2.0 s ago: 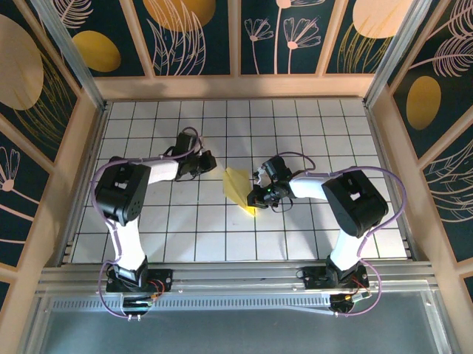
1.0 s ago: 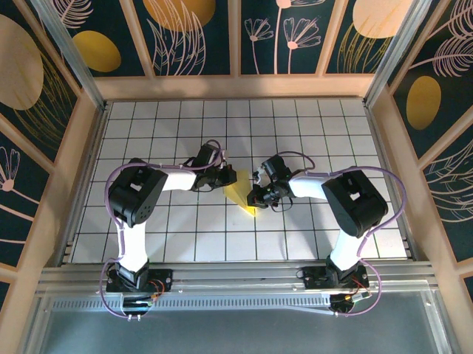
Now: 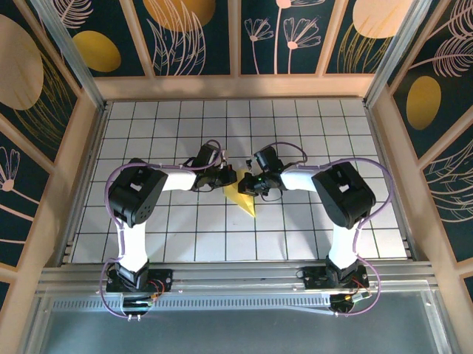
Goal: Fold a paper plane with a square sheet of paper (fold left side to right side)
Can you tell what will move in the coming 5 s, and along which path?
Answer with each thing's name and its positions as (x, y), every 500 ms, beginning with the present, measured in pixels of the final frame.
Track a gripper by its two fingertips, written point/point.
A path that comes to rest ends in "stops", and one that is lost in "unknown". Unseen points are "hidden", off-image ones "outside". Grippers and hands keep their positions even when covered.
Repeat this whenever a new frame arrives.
robot's right gripper: (239, 192)/(239, 192) (239, 193)/(239, 193) (239, 197)/(239, 197) (242, 201)/(242, 201) (244, 205)/(244, 205) (245, 208)/(245, 208) (247, 211)/(247, 211) (248, 214)/(248, 214) (249, 216)/(249, 216) (251, 219)/(251, 219) (257, 197)/(266, 199)

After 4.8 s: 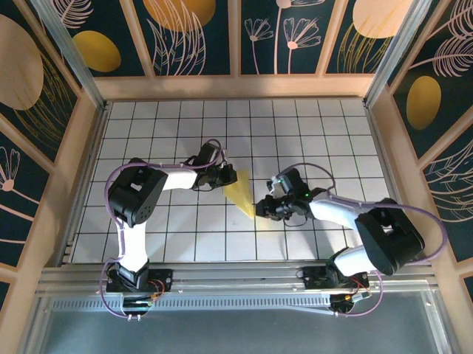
yellow paper: (239, 190) (238, 190) (238, 188) (238, 173) (239, 157) (239, 145) (238, 141) (238, 138) (241, 138) (249, 138) (255, 155)
robot's left gripper: (235, 179)/(235, 178) (219, 158)/(226, 155) (208, 169)/(216, 166) (201, 162)/(213, 155) (224, 143)/(227, 141) (236, 145)/(236, 145) (233, 140)/(233, 140) (237, 138)/(237, 138) (237, 139)/(237, 139) (202, 133)/(212, 131) (159, 150)/(174, 142)
robot's right gripper: (255, 214)/(259, 215) (250, 189)/(258, 191) (242, 190)/(248, 190) (246, 177)/(246, 177) (248, 147)/(248, 147) (243, 150)/(243, 150) (257, 145)/(262, 143) (244, 161)/(249, 159) (244, 148)/(245, 147) (251, 142)/(251, 142) (258, 161)/(258, 161)

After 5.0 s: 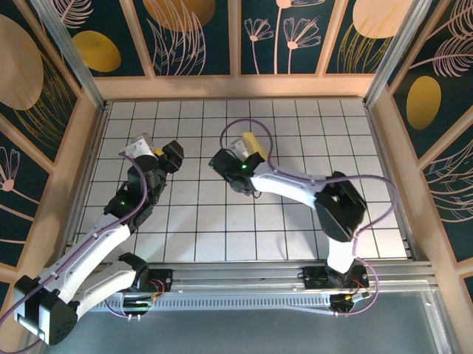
yellow paper: (256, 154) (250, 173) (250, 173) (250, 173) (251, 173) (251, 174) (246, 176) (247, 186) (248, 194) stops
robot's left gripper: (159, 150)/(174, 142) (160, 153)/(176, 145) (169, 156)/(184, 148) (204, 170)/(216, 162) (225, 172)/(234, 164) (235, 169)/(240, 165) (236, 166)/(236, 166) (239, 175)/(239, 175) (238, 180)/(238, 180) (238, 184)/(238, 184) (227, 181)/(235, 181)
robot's right gripper: (258, 160)/(258, 160) (252, 175)/(255, 172) (241, 180)/(258, 171) (270, 158)/(292, 161) (286, 158)/(302, 168) (288, 156)/(304, 165) (283, 161)/(298, 168) (255, 185)/(265, 185) (251, 185)/(256, 184) (251, 178)/(255, 178) (256, 179)/(256, 179)

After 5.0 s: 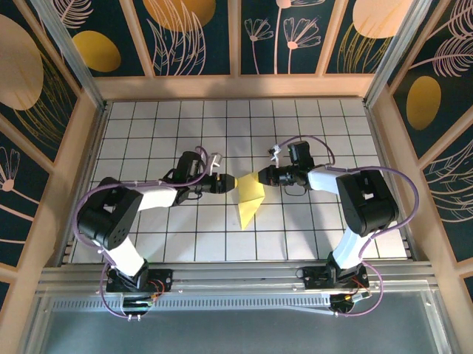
yellow paper: (250, 197) (250, 197) (251, 197) (251, 197) (252, 197) (254, 195) (256, 190) (261, 187) stops
robot's left gripper: (228, 182)/(236, 182) (235, 191)/(247, 196) (250, 199)/(263, 208) (246, 199)/(255, 206) (250, 202)/(252, 204) (252, 204)/(252, 204) (253, 198)/(253, 198) (260, 195)/(260, 195) stops
robot's right gripper: (256, 179)/(256, 179) (260, 179)/(260, 179) (260, 177)/(260, 177) (260, 178)/(260, 178) (261, 178)/(261, 178) (277, 168)/(283, 172) (292, 173)/(299, 178) (281, 178)/(288, 182) (269, 181)/(276, 185) (264, 184)/(270, 188) (263, 183)/(269, 187)

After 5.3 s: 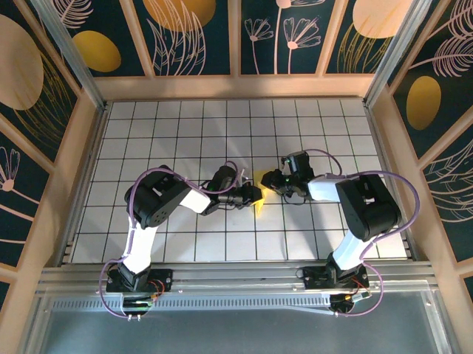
robot's left gripper: (263, 197)/(264, 197) (256, 195)/(259, 193) (257, 193)/(260, 191) (253, 192)/(258, 189) (258, 193)/(263, 191) (261, 195)/(264, 193) (264, 195)/(266, 195) (261, 193)/(267, 191) (256, 195)/(262, 193) (259, 199)/(264, 198) (262, 200)/(263, 199)

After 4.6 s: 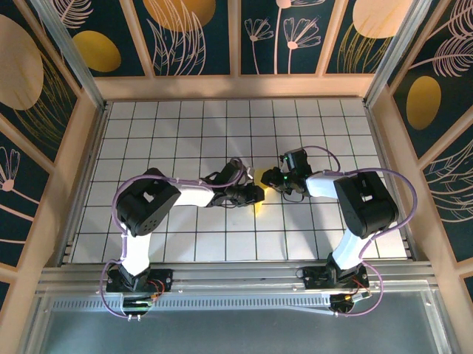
robot's left gripper: (260, 199)/(264, 198) (263, 199)/(263, 199) (258, 196)/(263, 194) (257, 194)/(262, 191) (258, 192)/(262, 190) (259, 191)/(260, 190) (257, 193)/(257, 192) stops

